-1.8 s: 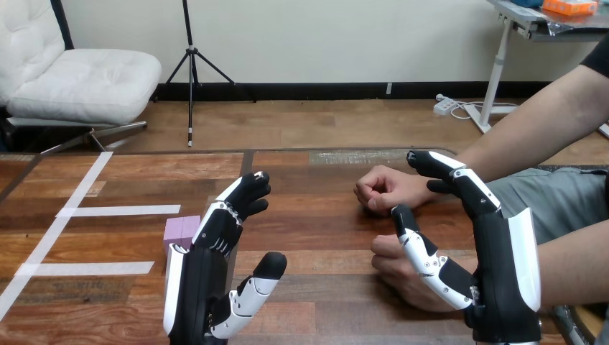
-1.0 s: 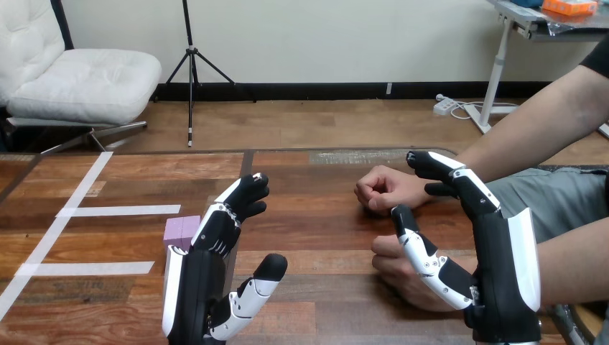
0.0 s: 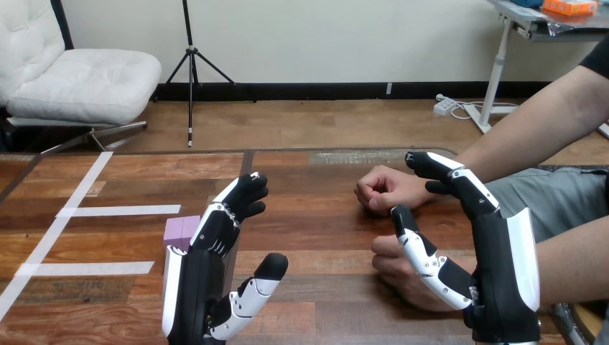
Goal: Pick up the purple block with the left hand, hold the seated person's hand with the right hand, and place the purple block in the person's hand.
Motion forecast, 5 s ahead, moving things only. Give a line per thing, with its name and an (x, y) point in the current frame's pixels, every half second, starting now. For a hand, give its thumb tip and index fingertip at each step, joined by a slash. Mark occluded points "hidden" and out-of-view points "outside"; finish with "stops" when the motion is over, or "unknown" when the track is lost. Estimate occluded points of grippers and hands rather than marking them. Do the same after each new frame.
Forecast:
left robot hand: (281, 257)/(262, 176) (265, 253)/(237, 165) (250, 248)/(212, 155) (235, 244)/(187, 144) (226, 242)/(176, 144) (225, 245)/(182, 149) (229, 243)/(192, 152) (233, 242)/(203, 155) (236, 242)/(211, 158) (237, 243)/(216, 164) (239, 243)/(219, 166)

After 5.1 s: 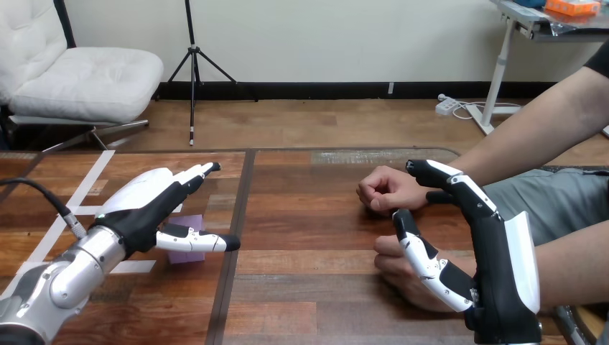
left robot hand: (239, 243)/(219, 166) (235, 246)/(215, 170) (236, 250)/(216, 172) (236, 253)/(216, 175) (235, 255)/(216, 176) (235, 257)/(216, 178) (233, 258)/(215, 181) (228, 262)/(213, 186) (224, 265)/(212, 192) stops

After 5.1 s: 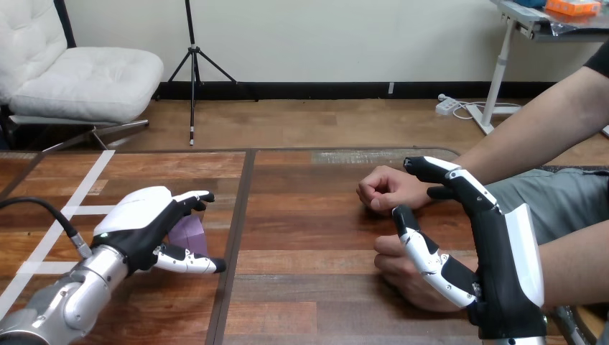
left robot hand: (225, 266)/(212, 197) (228, 265)/(214, 197) (230, 264)/(214, 197) (234, 269)/(213, 196) (233, 273)/(212, 198) (229, 272)/(209, 199) (225, 264)/(207, 198) (219, 254)/(207, 201) (215, 251)/(209, 208) (213, 252)/(207, 210) (212, 253)/(206, 212)

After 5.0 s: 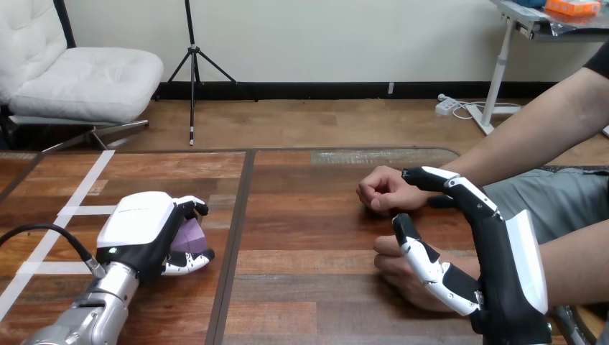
purple block: (187, 242) (187, 242) (187, 242) (185, 244) (182, 250) (181, 252) (181, 252) (181, 253) (187, 254) (196, 255) (204, 257)
left robot hand: (212, 253)/(207, 212) (212, 256)/(205, 215) (214, 258)/(206, 217) (211, 262)/(206, 223) (210, 265)/(200, 226) (209, 266)/(198, 228) (209, 266)/(197, 231) (209, 266)/(197, 232) (217, 266)/(203, 232) (226, 267)/(211, 233) (235, 267)/(218, 234)

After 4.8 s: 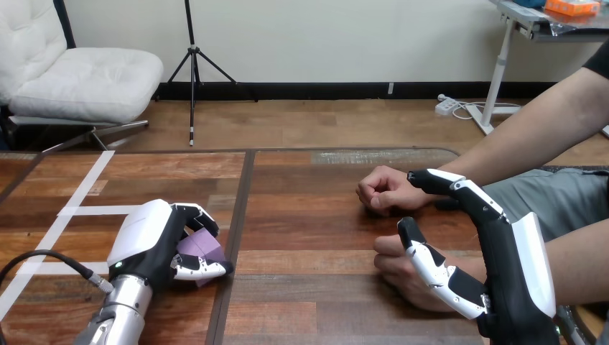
purple block: (201, 256) (208, 258) (215, 260) (220, 258) (223, 258) (225, 257) (226, 256) (230, 253) (237, 250) (243, 245) (246, 241)
left robot hand: (231, 267)/(215, 233) (240, 268)/(223, 235) (248, 269)/(231, 235) (255, 268)/(237, 232) (258, 267)/(240, 231) (260, 266)/(241, 230) (261, 264)/(242, 228) (264, 262)/(247, 225) (271, 261)/(254, 222) (276, 258)/(259, 217) (279, 255)/(262, 212)
right robot hand: (404, 220)/(409, 176) (406, 220)/(413, 175) (406, 223)/(416, 175) (407, 242)/(418, 181) (430, 277)/(436, 194) (453, 302)/(456, 212) (469, 312)/(469, 225) (480, 317)/(474, 235) (482, 321)/(472, 239) (485, 324)/(471, 245) (485, 327)/(468, 248)

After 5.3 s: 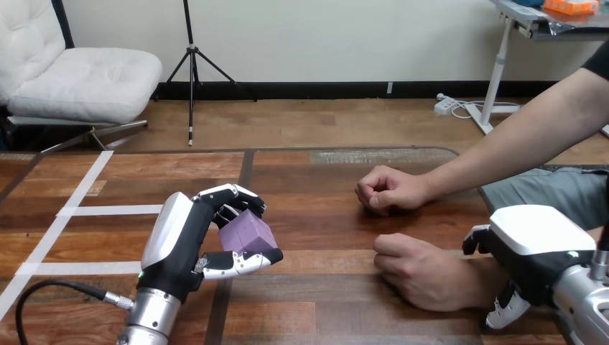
right robot hand: (484, 328)/(466, 250) (492, 332)/(471, 254) (495, 333)/(473, 255) (495, 329)/(472, 255) (496, 319)/(478, 258) (495, 313)/(483, 258) (494, 310)/(482, 255) (493, 309)/(481, 254) stops

